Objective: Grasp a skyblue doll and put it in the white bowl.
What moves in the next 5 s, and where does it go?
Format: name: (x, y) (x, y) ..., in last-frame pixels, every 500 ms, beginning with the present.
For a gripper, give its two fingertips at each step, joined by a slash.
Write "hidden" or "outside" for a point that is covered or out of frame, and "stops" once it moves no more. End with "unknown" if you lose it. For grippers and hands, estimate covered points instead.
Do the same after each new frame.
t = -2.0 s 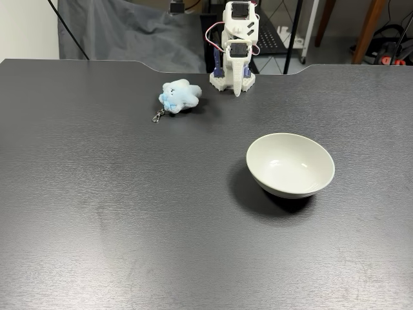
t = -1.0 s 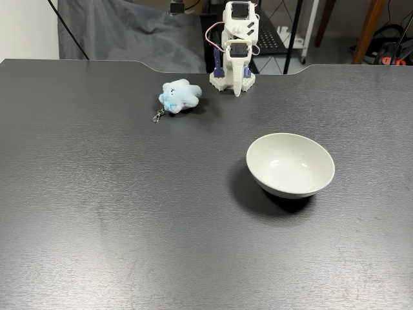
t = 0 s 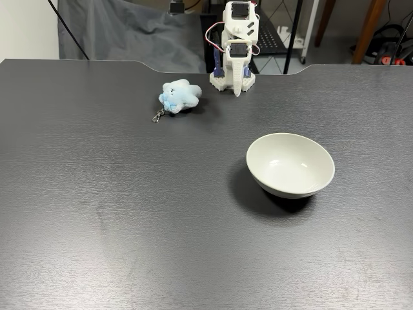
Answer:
gripper: (237, 98)/(236, 96) (237, 98)/(236, 96) (237, 98)/(237, 95) (247, 34)/(247, 21) (249, 4)/outside (169, 40)/(160, 33) (146, 53)/(135, 49) (142, 76)/(130, 74) (148, 74)/(144, 78) (168, 69)/(169, 74) (177, 77)/(179, 83)

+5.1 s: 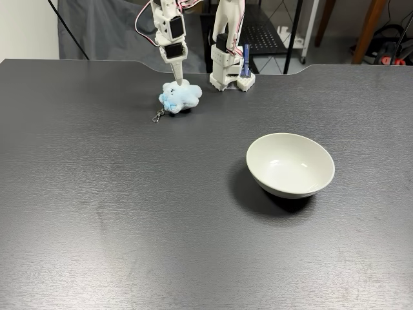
sky-blue plush doll keychain: (179, 96) (179, 96) (179, 96) (179, 96) (177, 97) (176, 99) (173, 101) (172, 101) (153, 95) (139, 73) (171, 28)
gripper: (178, 78)/(181, 85) (190, 78)/(203, 95) (183, 72)/(190, 90) (182, 72)/(193, 89) (185, 87)/(196, 105) (181, 92)/(192, 110) (179, 97)/(190, 115) (182, 99)/(192, 116) (164, 104)/(166, 109) (134, 86)/(132, 89) (177, 48)/(175, 48)

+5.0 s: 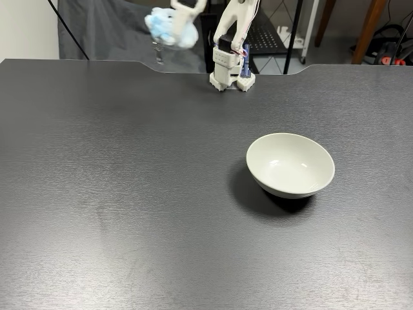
sky-blue plush doll keychain: (171, 28) (258, 36) (293, 61) (300, 94) (282, 119) (279, 134) (285, 138) (289, 155) (292, 169) stops
gripper: (177, 48)/(175, 48) (269, 60)/(278, 59) (310, 75)/(321, 72) (320, 108)/(331, 105) (289, 137)/(298, 136) (284, 150)/(293, 151) (291, 153)/(300, 154) (292, 151)/(325, 155) (263, 101)/(286, 81) outside (245, 10)/(247, 2)

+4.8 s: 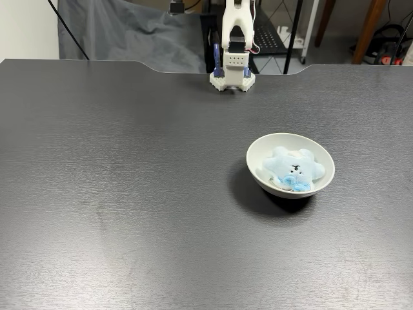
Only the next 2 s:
gripper: outside (241, 62)/(241, 61) (238, 96)/(238, 96) stops

